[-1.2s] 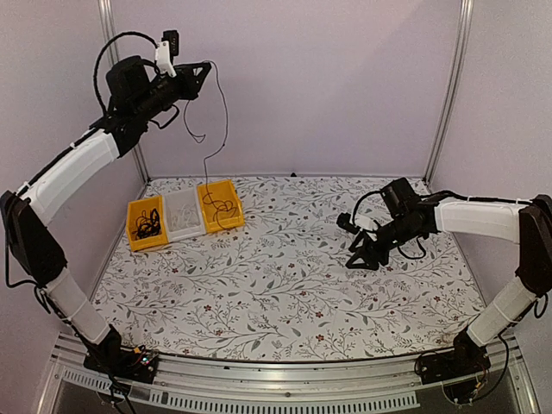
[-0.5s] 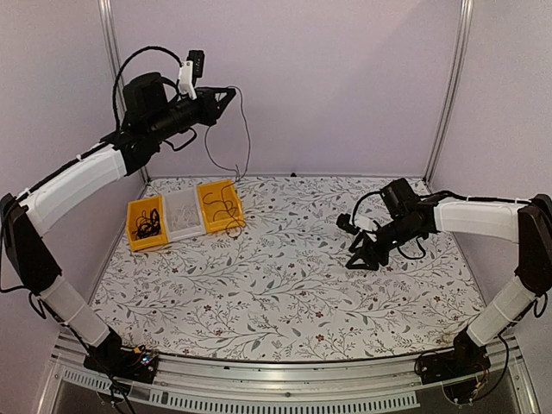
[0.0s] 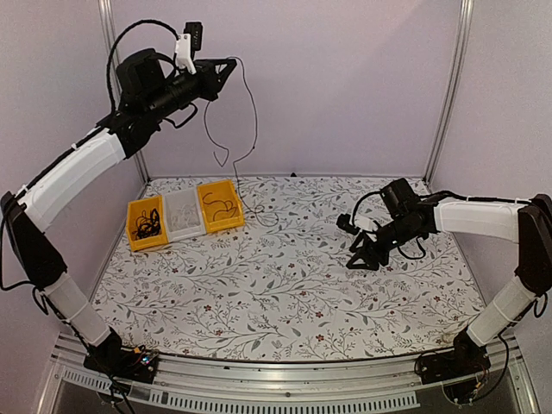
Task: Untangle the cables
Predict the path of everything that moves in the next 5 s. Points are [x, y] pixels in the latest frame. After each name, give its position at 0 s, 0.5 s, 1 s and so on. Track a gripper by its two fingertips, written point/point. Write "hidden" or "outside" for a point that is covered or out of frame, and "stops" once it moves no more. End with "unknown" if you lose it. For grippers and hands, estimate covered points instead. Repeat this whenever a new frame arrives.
thin black cable: [241, 151] [228, 144] [213, 144] [215, 164] [219, 177] [220, 185] [220, 192] [220, 199] [216, 203] [216, 205] [222, 208]
robot's left gripper: [234, 63]/[235, 63] [229, 55]/[230, 55] [206, 54]/[206, 54] [216, 85]/[216, 85] [222, 117]/[222, 117] [221, 116]/[221, 116] [220, 144]/[220, 144] [217, 164]/[218, 164] [196, 176]/[197, 176] [197, 173]/[197, 173] [216, 188]/[217, 188]
robot's right gripper: [348, 266]/[352, 251] [348, 267]/[352, 251] [349, 268]/[353, 253] [350, 270]/[353, 255] [350, 273]/[354, 258] [351, 275]/[354, 260] [351, 277]/[354, 263] [352, 278]/[355, 263] [352, 282]/[355, 267] stops

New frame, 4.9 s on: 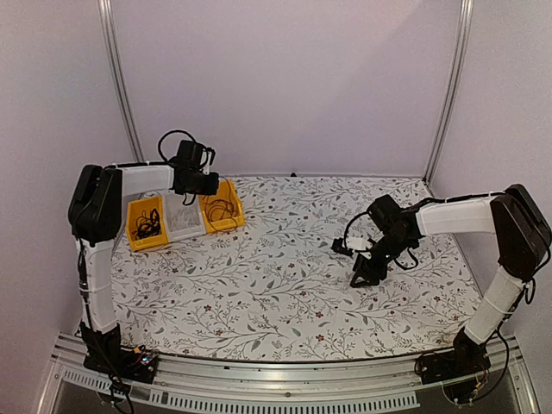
robot's left gripper: [215, 187]/[215, 187] [221, 196]/[221, 196] [206, 186]/[219, 187] [208, 199]/[222, 201] [222, 227]/[236, 233] [226, 232]/[233, 242] [231, 226]/[231, 227] [224, 201]/[224, 201] [225, 210]/[227, 211] [215, 202]/[224, 208] [187, 152]/[206, 161]
robot's right gripper: [352, 285]/[355, 271] [353, 288]/[356, 273] [353, 290]/[356, 275] [353, 291]/[356, 276] [351, 292]/[354, 278] [352, 292]/[354, 278] [352, 292]/[354, 278] [352, 292]/[354, 278] [352, 292]/[354, 278] [356, 280]/[360, 264] [357, 195]/[373, 170]

